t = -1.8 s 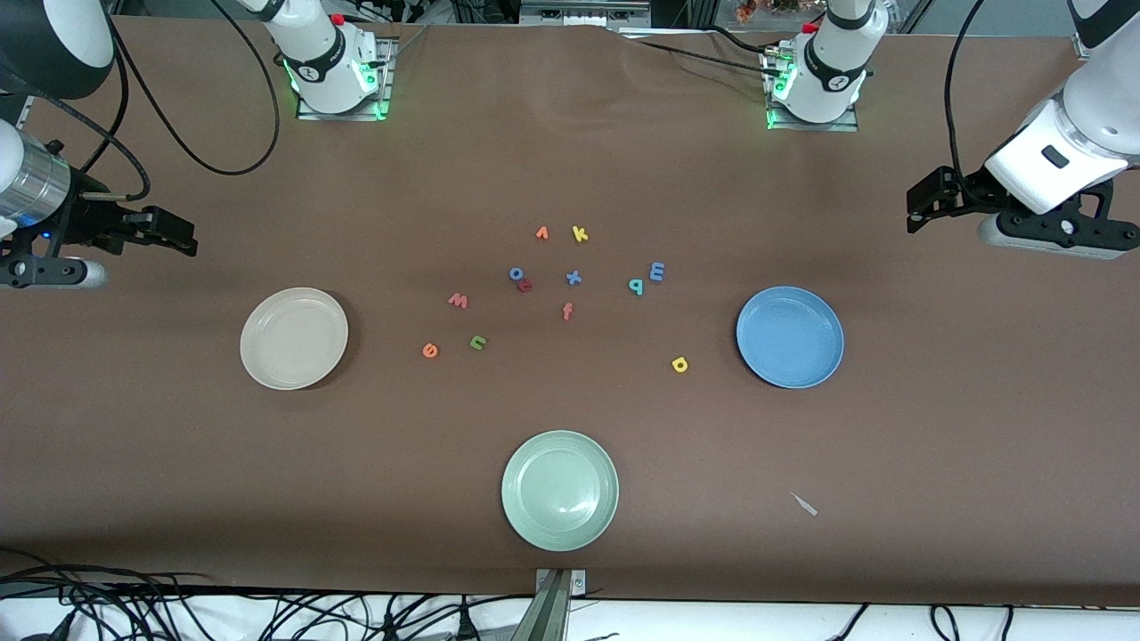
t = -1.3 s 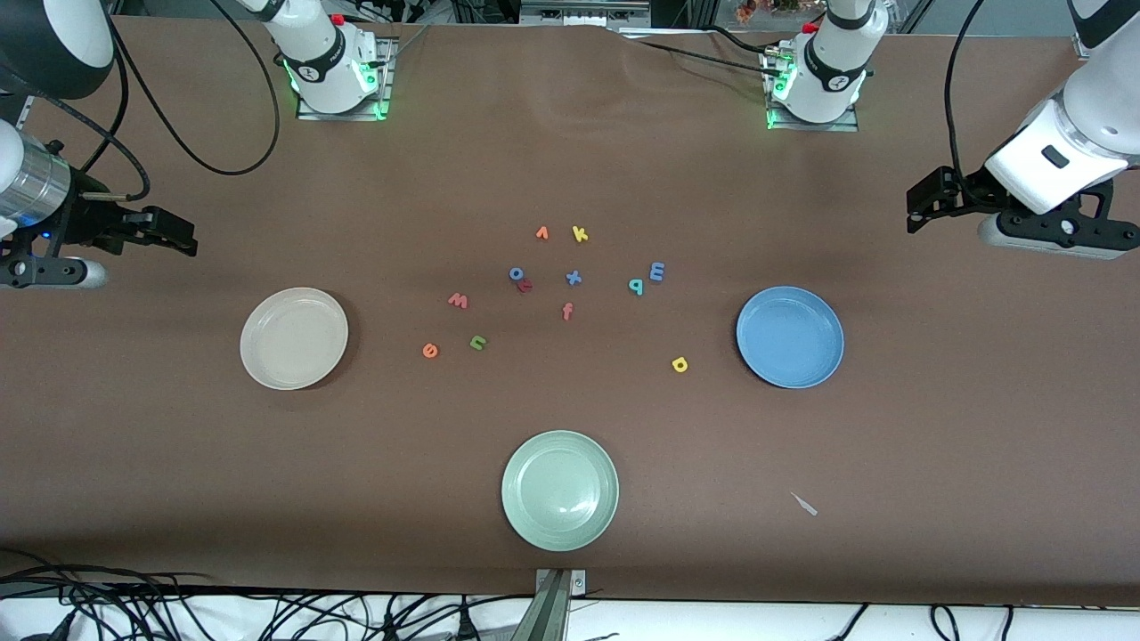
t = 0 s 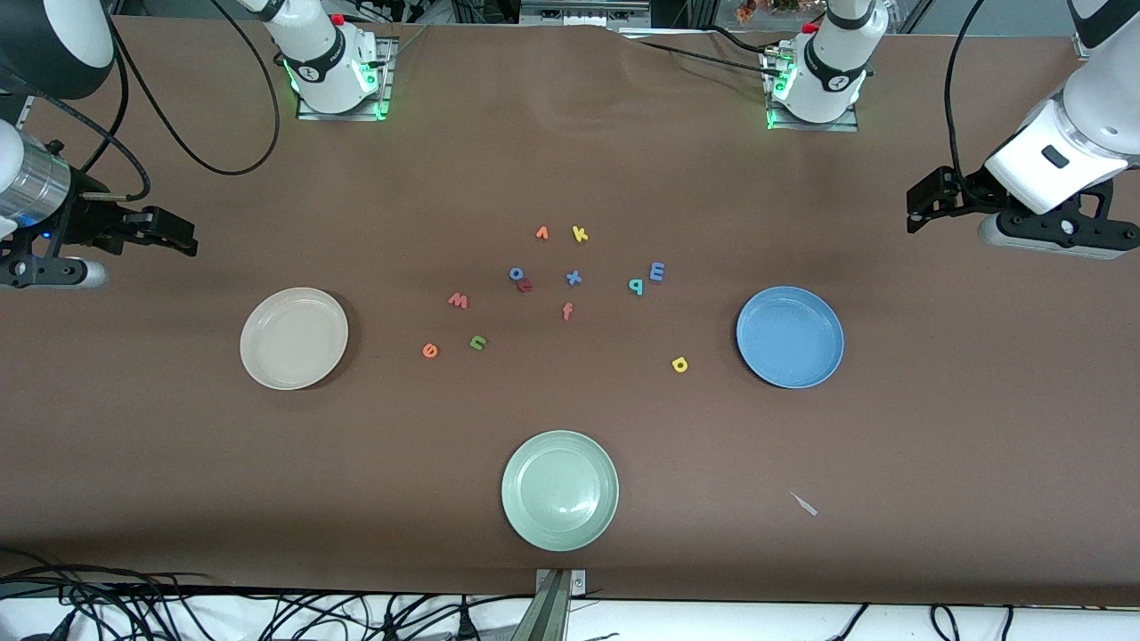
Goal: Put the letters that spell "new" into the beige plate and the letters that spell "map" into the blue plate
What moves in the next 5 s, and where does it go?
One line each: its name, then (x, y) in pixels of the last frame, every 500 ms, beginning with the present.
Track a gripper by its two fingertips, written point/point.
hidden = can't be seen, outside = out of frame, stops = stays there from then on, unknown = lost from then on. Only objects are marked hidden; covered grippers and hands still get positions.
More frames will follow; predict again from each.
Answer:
orange letter e: (429, 351) (429, 351) (429, 351) (429, 351) (429, 351) (429, 351) (429, 351) (429, 351) (429, 351) (415, 350) (358, 341)
robot's left gripper: (912, 226)/(984, 236) (907, 227)/(978, 237) (772, 253)/(832, 268) (677, 269)/(727, 286) (655, 268)/(699, 285) (646, 261)/(686, 277) (644, 262)/(666, 270) (654, 270)/(657, 272) (650, 272)/(662, 276) (640, 268)/(672, 277) (650, 272)/(662, 275)
robot's right gripper: (125, 249)/(192, 250) (151, 267)/(217, 266) (272, 318)/(329, 310) (360, 349)/(410, 347) (389, 351)/(435, 352) (399, 349)/(443, 351) (405, 347)/(442, 350) (415, 347)/(440, 350) (421, 349)/(435, 351) (413, 347)/(427, 349) (348, 339)/(363, 338)

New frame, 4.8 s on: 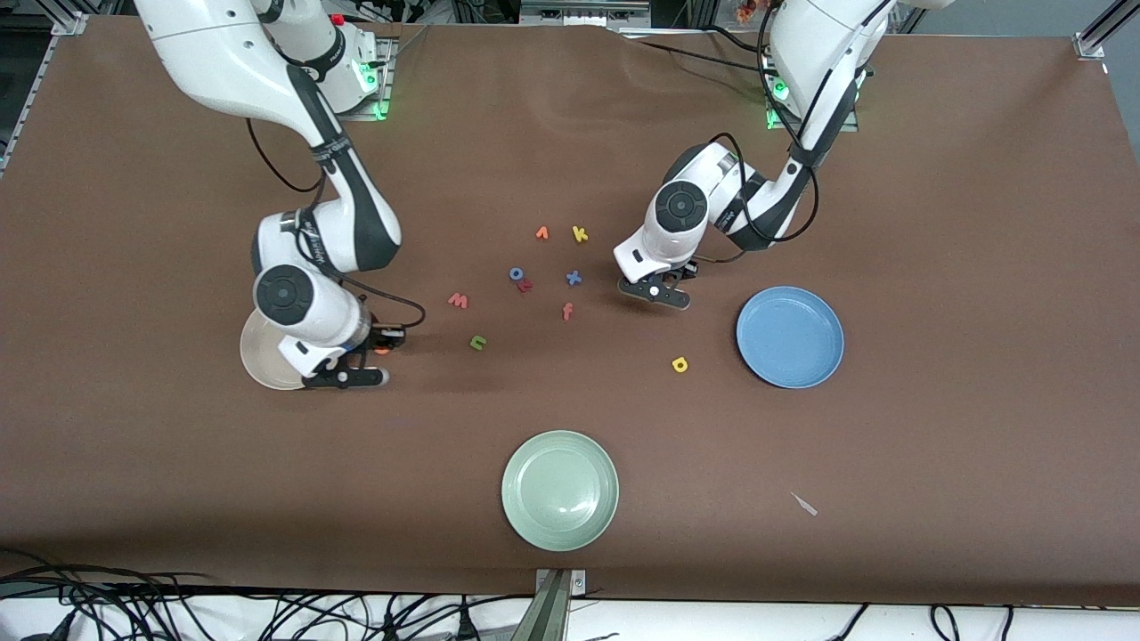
orange letter e: (383, 347) (322, 333) (310, 333) hidden hidden (310, 333) stops
robot's left gripper: (650, 271)/(663, 275) (658, 270)/(670, 273) (742, 297)/(755, 302) (763, 314)/(796, 328) (679, 292)/(725, 311) (608, 275)/(651, 286) (618, 278)/(651, 286) (633, 282)/(645, 284) (699, 302)/(713, 306) (764, 324)/(777, 330) (750, 321)/(782, 337)
robot's right gripper: (372, 345)/(386, 344) (307, 331)/(322, 328) (291, 327)/(325, 321) (337, 330)/(383, 329) (400, 340)/(445, 345) (429, 347)/(472, 357) (447, 341)/(490, 353) (457, 335)/(498, 347) (465, 338)/(491, 346) (473, 341)/(486, 345) (447, 341)/(460, 343)

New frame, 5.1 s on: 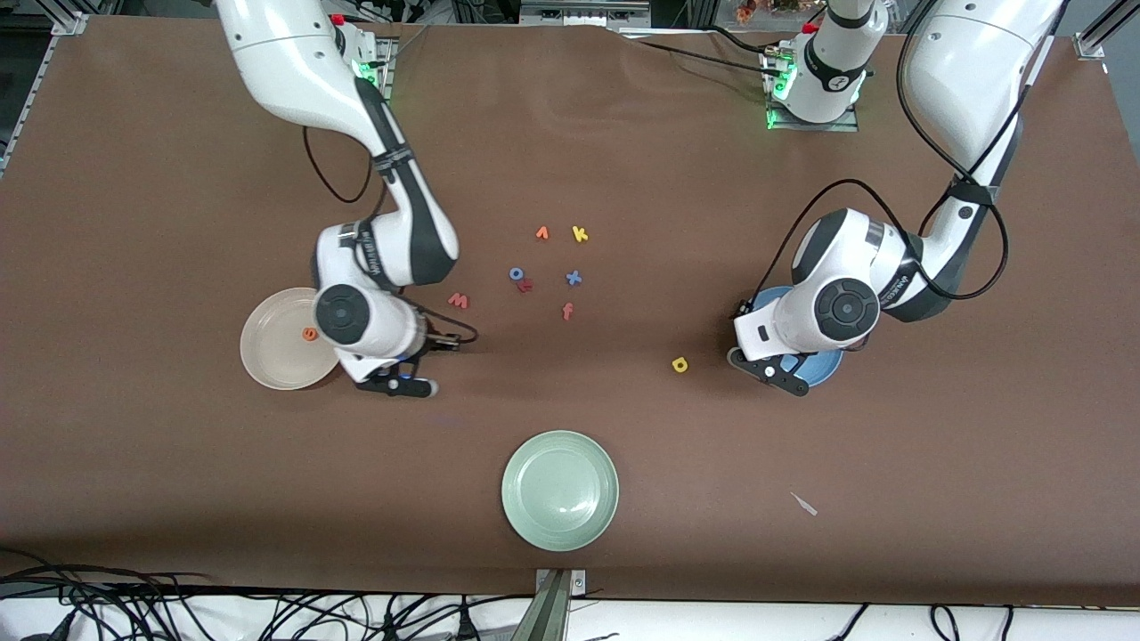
robot's left gripper: (742, 322)/(781, 341) (686, 356)/(732, 372) (659, 357)/(699, 374) (666, 362)/(694, 374) (667, 360)/(695, 371) (675, 361)/(689, 367) (705, 348)/(720, 353) (789, 345)/(816, 356) (788, 333)/(839, 356) (831, 295)/(895, 318) (903, 237)/(974, 244)
robot's right gripper: (427, 343)/(440, 345) (351, 340)/(365, 338) (300, 334)/(322, 327) (346, 328)/(390, 313) (400, 319)/(441, 297) (419, 317)/(455, 287) (428, 314)/(459, 281) (438, 314)/(467, 281) (448, 311)/(463, 294) stops

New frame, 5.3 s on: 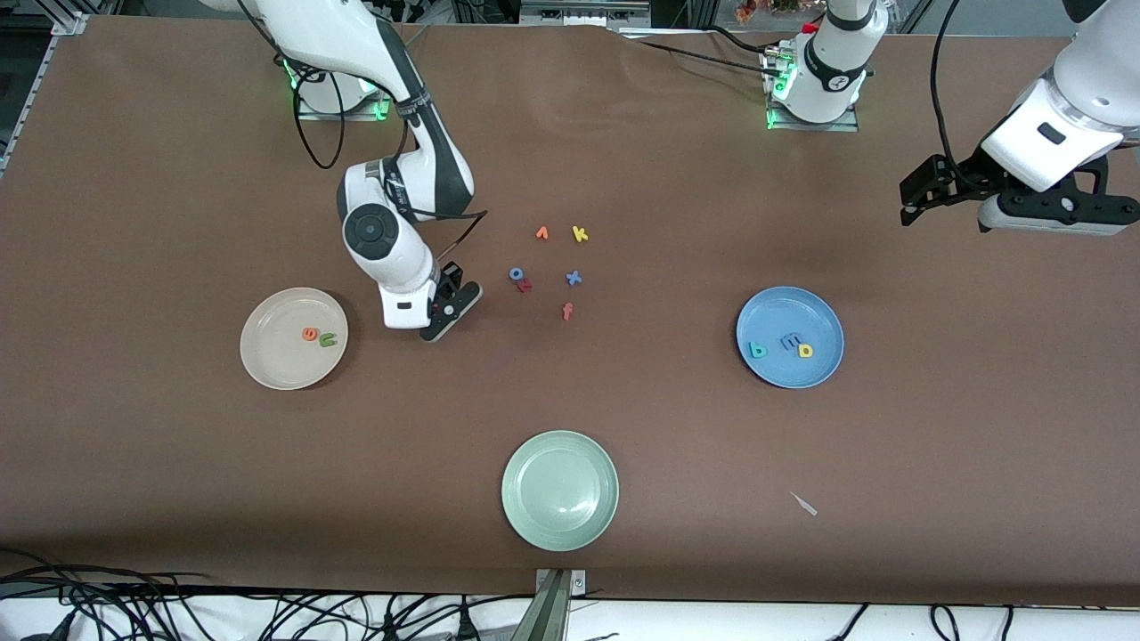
robot's right gripper: (436, 314)/(447, 303) (349, 324)/(363, 316) (279, 326)/(294, 321) (272, 340)/(312, 329) (279, 319)/(329, 312) (257, 283)/(312, 278) (206, 260)/(270, 249) (126, 229)/(193, 222) (150, 237)/(215, 228) (146, 240)/(212, 232) (140, 242)/(207, 236)

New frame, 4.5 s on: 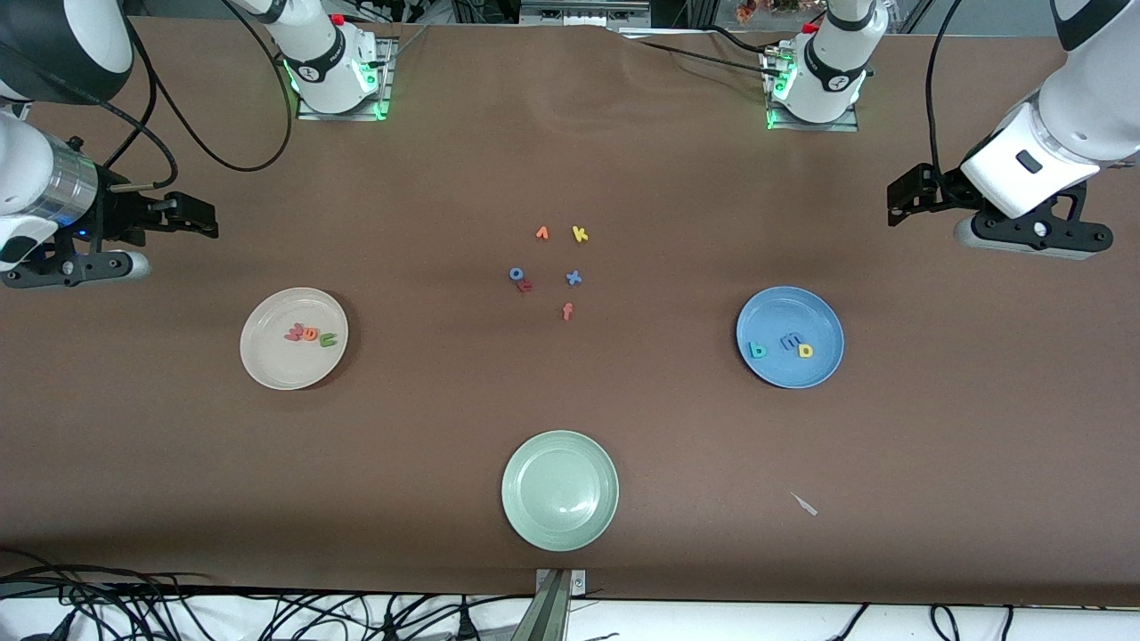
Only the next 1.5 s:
robot's right gripper: (147, 239)/(213, 232) (140, 242)/(207, 236) (139, 243)/(206, 236) (123, 242)/(189, 237)

